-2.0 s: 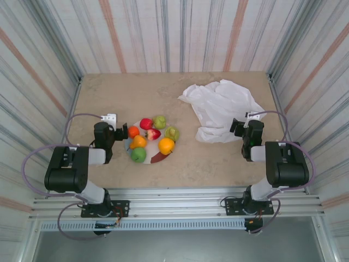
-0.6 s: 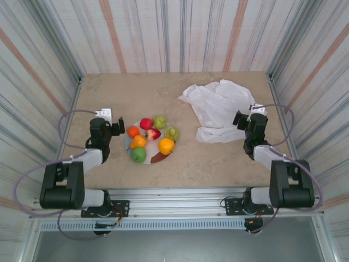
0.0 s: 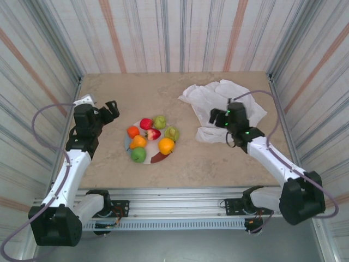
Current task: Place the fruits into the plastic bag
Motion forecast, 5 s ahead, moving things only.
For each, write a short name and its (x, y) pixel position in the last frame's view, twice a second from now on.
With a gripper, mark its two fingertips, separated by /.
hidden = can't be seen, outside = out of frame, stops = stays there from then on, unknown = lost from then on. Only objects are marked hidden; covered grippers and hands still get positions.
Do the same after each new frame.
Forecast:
white plastic bag: (222, 110) (224, 110) (226, 110) (229, 111) (230, 113) (223, 115) (217, 117) (213, 119) (213, 120) (215, 125) (217, 127)
robot's left gripper: (98, 112)/(115, 103) (131, 113)/(149, 111) (155, 107)/(172, 113) (187, 105)/(196, 121) (195, 106)/(197, 108) (186, 83)/(186, 83) (190, 89)/(190, 89) (192, 93)/(192, 93) (195, 96)/(195, 96) (186, 89)/(194, 91) (170, 93)/(182, 96)
robot's right gripper: (212, 112)/(230, 116) (200, 132)/(210, 131) (217, 130)/(217, 130) (225, 127)/(225, 127) (227, 129)/(227, 129) (227, 136)/(227, 136) (216, 131)/(230, 130) (201, 121)/(219, 115) (215, 111)/(215, 111) (226, 113)/(226, 113) (224, 116)/(224, 116)

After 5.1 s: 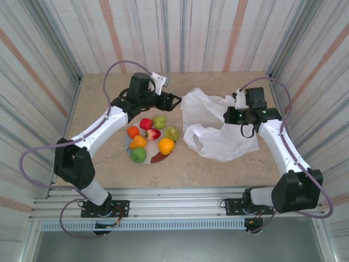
white plastic bag: (217, 127) (219, 131) (219, 133) (214, 132) (213, 129) (214, 127) (216, 130) (216, 134) (215, 136) stops
robot's left gripper: (169, 96)/(181, 100) (183, 104)/(193, 115) (195, 111)/(195, 111) (195, 111)/(195, 111) (186, 105)/(190, 107) (166, 103)/(178, 106) (126, 133)/(144, 134) (125, 154)/(144, 154) (130, 154)/(148, 153) (132, 156)/(147, 156) (134, 156)/(147, 157)
robot's right gripper: (224, 116)/(224, 116) (224, 119)/(224, 119) (220, 119)/(229, 117) (218, 121)/(228, 116) (222, 118)/(223, 118) (223, 121)/(223, 121) (227, 123)/(228, 123) (226, 122)/(226, 122) (224, 125)/(224, 124) stops

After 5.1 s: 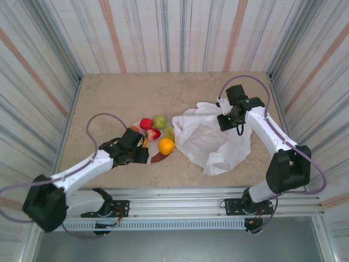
white plastic bag: (214, 137) (214, 136) (215, 136) (208, 129) (211, 127) (211, 128) (213, 132) (210, 133) (210, 134) stops
green apple: hidden (165, 148) (193, 147) (207, 134) (212, 131) (215, 129) (215, 129) stops
robot's left gripper: (135, 154)/(148, 155) (175, 149)/(185, 157) (187, 143)/(197, 150) (203, 129)/(213, 135) (204, 128)/(218, 133) (198, 128)/(211, 135) (188, 137)/(199, 145) (171, 140)/(181, 148) (141, 139)/(155, 143) (155, 144)/(171, 149) (160, 144)/(175, 147)

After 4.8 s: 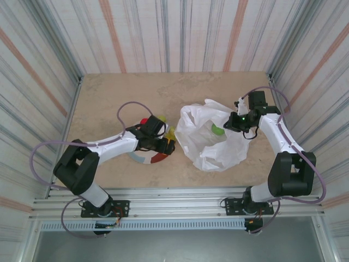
large orange: (166, 146) (166, 146) (174, 150) (183, 150) (192, 143) (201, 136) (205, 130) (208, 126) stops
robot's left gripper: (158, 145)/(174, 149) (161, 144)/(174, 147) (159, 143)/(172, 147) (181, 149)/(191, 158) (188, 137)/(199, 148) (196, 127)/(206, 138) (199, 123)/(208, 134) (200, 115)/(211, 125) (199, 113)/(212, 124) (197, 119)/(210, 131) (193, 125)/(205, 137)
robot's right gripper: (224, 126)/(224, 126) (224, 126)/(224, 126) (223, 125)/(223, 126) (222, 125)/(222, 125) (220, 126)/(221, 126) (218, 126)/(218, 126) (217, 125)/(217, 125) (217, 123)/(217, 123) (217, 123)/(217, 123) (220, 124)/(220, 124) (222, 124)/(222, 124)

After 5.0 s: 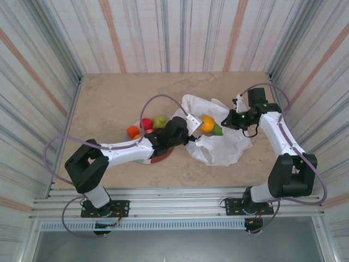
white plastic bag: (213, 131) (213, 135) (214, 136) (216, 134) (220, 130) (221, 130) (220, 126) (218, 128) (215, 132) (213, 135) (212, 136)
green apple: (216, 130) (217, 131) (218, 132) (218, 134) (219, 139) (219, 140) (214, 136) (215, 133) (217, 132) (219, 130) (219, 129)
large orange: (207, 124) (206, 126) (205, 127) (206, 128) (208, 129) (209, 130) (208, 128) (210, 126) (213, 124) (215, 122) (215, 121)
robot's left gripper: (193, 125)/(205, 137) (183, 133)/(195, 144) (169, 142)/(181, 146) (184, 147)/(187, 147) (198, 136)/(198, 136) (194, 134)/(194, 134) (191, 134)/(191, 134) (193, 135)/(193, 135) (178, 136)/(188, 140) (155, 132)/(169, 136) (157, 138)/(171, 143)
robot's right gripper: (222, 124)/(222, 124) (221, 126)/(222, 126) (221, 126)/(221, 126) (221, 126)/(221, 126) (233, 120)/(233, 120) (233, 117)/(233, 117) (230, 108)/(230, 108) (228, 108)/(228, 108) (226, 119)/(226, 119) stops

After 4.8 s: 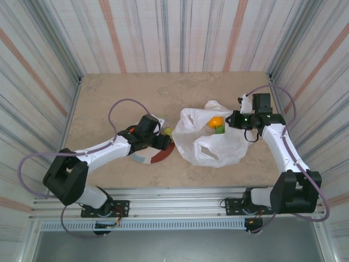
yellow-green pear-like fruit: (171, 134) (171, 134) (172, 134) (172, 134) (178, 138) (187, 141) hidden hidden hidden hidden hidden
robot's left gripper: (156, 137)/(170, 141) (160, 137)/(174, 142) (163, 136)/(178, 140) (166, 135)/(177, 137) (154, 139)/(165, 142) (182, 139)/(191, 145) (203, 139)/(212, 145) (209, 139)/(219, 146) (217, 143)/(226, 151) (214, 142)/(226, 151) (200, 140)/(213, 150)

